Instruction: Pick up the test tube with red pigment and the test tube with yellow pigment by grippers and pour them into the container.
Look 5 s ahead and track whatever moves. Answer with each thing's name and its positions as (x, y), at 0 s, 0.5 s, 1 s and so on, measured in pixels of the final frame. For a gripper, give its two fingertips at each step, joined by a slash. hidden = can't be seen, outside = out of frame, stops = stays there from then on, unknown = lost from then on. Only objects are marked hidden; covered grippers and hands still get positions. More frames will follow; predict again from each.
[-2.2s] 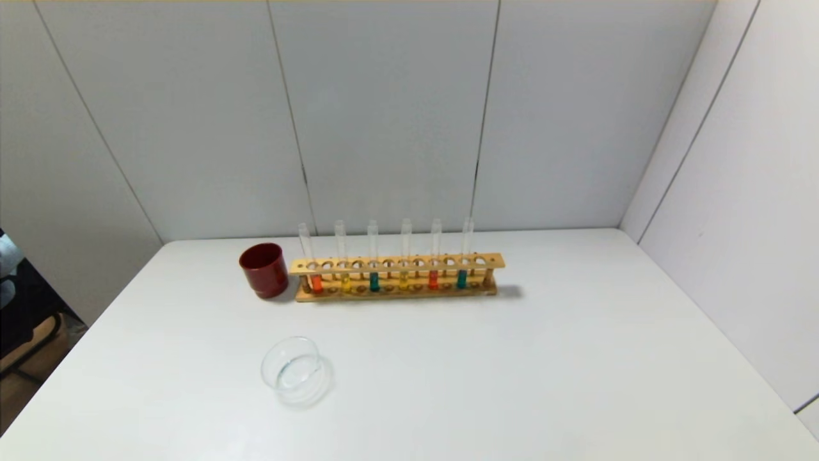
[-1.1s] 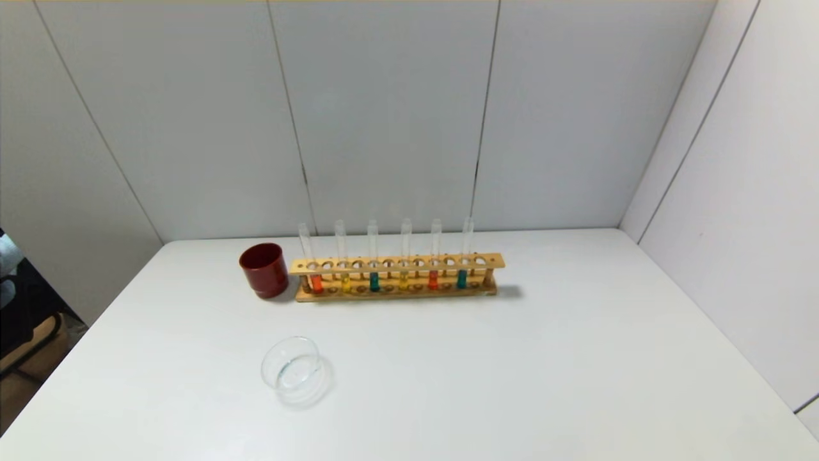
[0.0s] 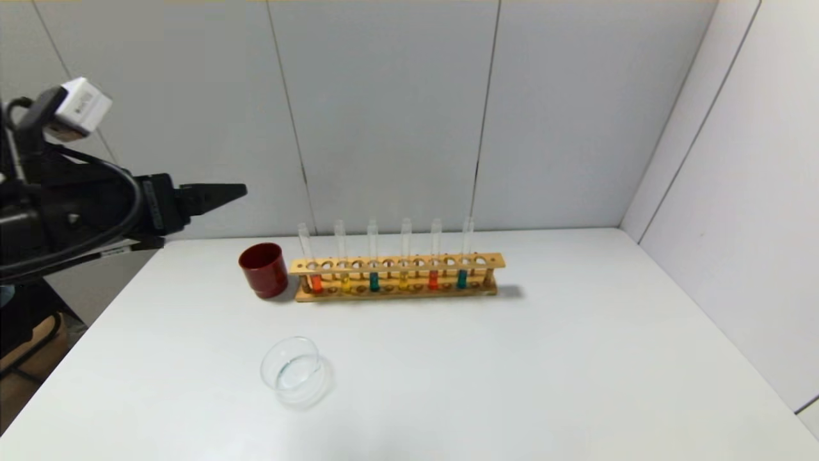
test tube with red pigment: (311, 259) (311, 259) (311, 259) (311, 259) (311, 259) (309, 253) (298, 223) (265, 195) (205, 207) (173, 254) (173, 275)
robot's left gripper: (177, 196)/(236, 189) (241, 220)/(294, 223) (269, 240)/(317, 243) (280, 243)/(326, 245) (294, 249)/(328, 250) (309, 252)/(316, 252) (305, 234)/(312, 235) (272, 177)/(281, 177) (207, 203)/(218, 205) (179, 250)/(190, 255) (182, 266)/(192, 272)

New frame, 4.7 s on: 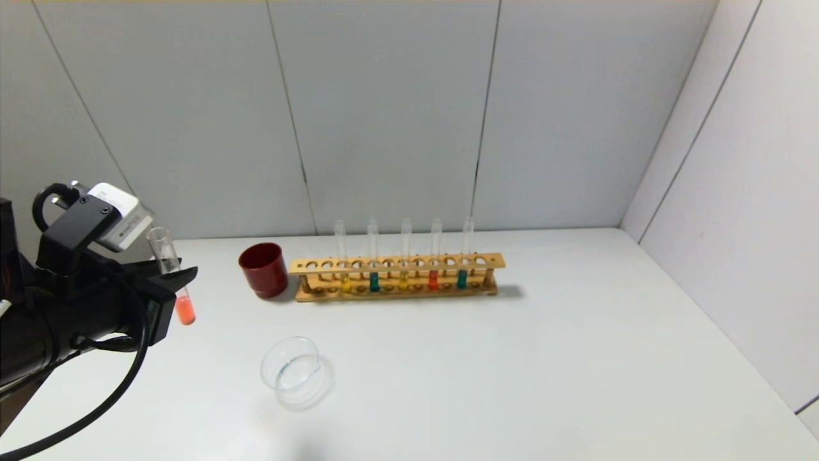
test tube with red pigment: (173, 275) (174, 276) (180, 298) (198, 283) (215, 279) (227, 282) (237, 284) (249, 284) (272, 284) (277, 282) (278, 277)
robot's left gripper: (182, 267)/(193, 272) (184, 269)/(194, 275) (191, 291)/(198, 299) (210, 279)/(213, 289) (230, 276)/(231, 286) (241, 285)/(240, 295) (249, 284)/(247, 293) (260, 285)/(257, 293) (284, 286)/(280, 293) (289, 285)/(285, 291) (290, 279)/(286, 285)

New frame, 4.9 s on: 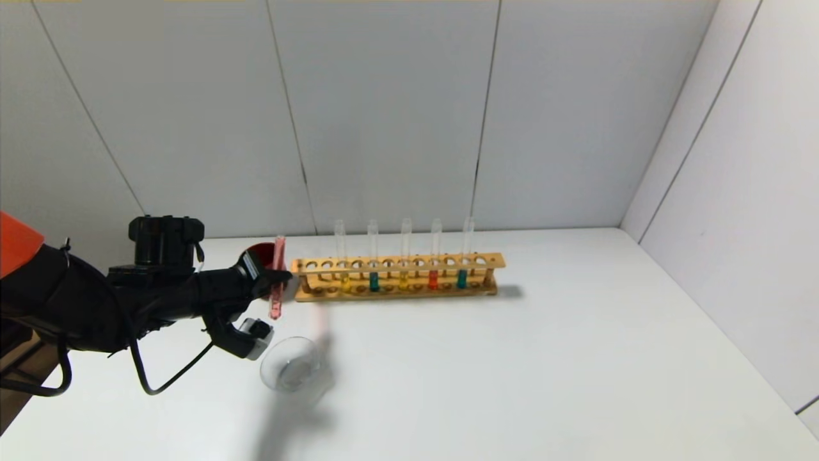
test tube with red pigment: (278, 278) (280, 275) (280, 273) (279, 261) (279, 254) (279, 250) (280, 250) (276, 246) (258, 235) (240, 220) (225, 189)
robot's left gripper: (289, 280)/(285, 286) (292, 279)/(287, 285) (293, 275)/(288, 280) (291, 266)/(286, 271) (289, 259)/(285, 263) (291, 256)/(286, 260) (290, 257)/(286, 260) (294, 257)/(288, 261) (280, 241)/(276, 246) (233, 209)/(235, 218) (217, 189)/(225, 196)

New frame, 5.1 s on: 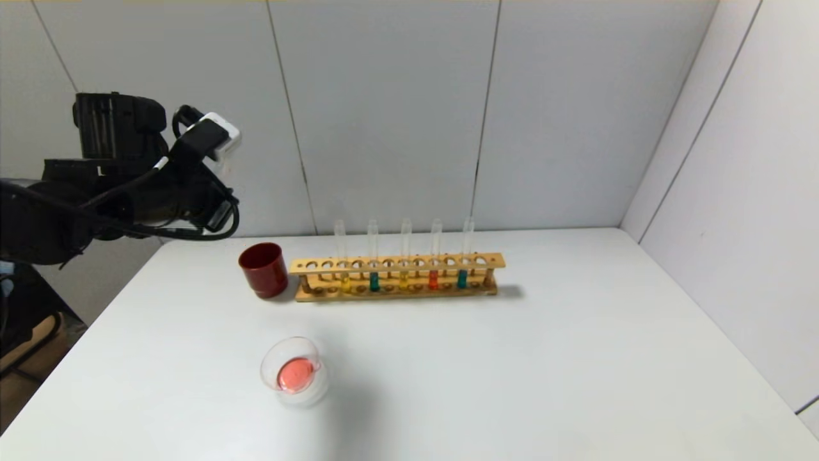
test tube with red pigment: (223, 184) (236, 196) (250, 212) (260, 232) (263, 245) (267, 250) (269, 251) (269, 251) (269, 251) hidden hidden
robot's left gripper: (220, 187)/(228, 193) (242, 188)/(250, 189) (252, 197)/(260, 199) (261, 219)/(268, 221) (263, 226)/(270, 228) (255, 228)/(279, 233) (236, 215)/(283, 223) (227, 216)/(282, 226) (274, 249)/(332, 257) (294, 255)/(349, 261) (305, 258)/(356, 262)

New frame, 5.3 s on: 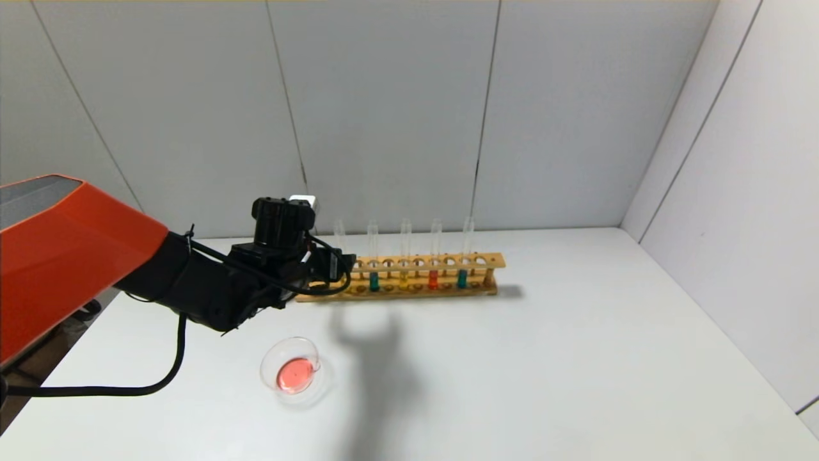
test tube with yellow pigment: (343, 256) (343, 256) (343, 256) (343, 256) (342, 256) (328, 214) (312, 179) (279, 193) (250, 210) (241, 236) (240, 256)
robot's left gripper: (303, 256)/(353, 258) (311, 250)/(358, 253) (317, 248)/(357, 251) (337, 252)/(345, 252) (339, 249)/(346, 249) (333, 212)/(341, 213) (312, 166)/(321, 168) (282, 176)/(291, 179) (249, 204)/(259, 207) (244, 228)/(253, 233) (247, 256)/(253, 264)

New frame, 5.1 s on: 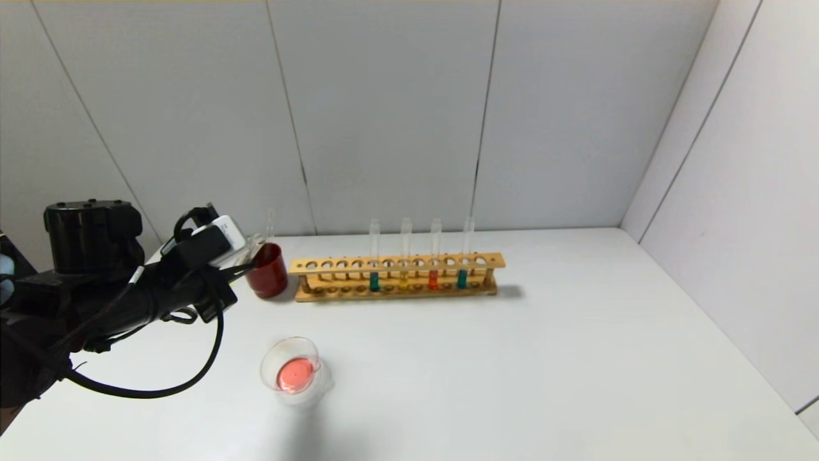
test tube with yellow pigment: (241, 259) (247, 267) (249, 272) (257, 275) (255, 277) (261, 276) (269, 277) (275, 279) (276, 282) (277, 275) (279, 265)
robot's left gripper: (249, 257)/(254, 265) (256, 264)/(259, 273) (253, 270)/(254, 279) (264, 273)/(264, 282) (260, 275)/(259, 284) (270, 274)/(269, 282) (278, 273)/(277, 281) (283, 283)/(281, 289) (284, 284)/(282, 290) (283, 276)/(281, 282) (286, 266)/(284, 271)

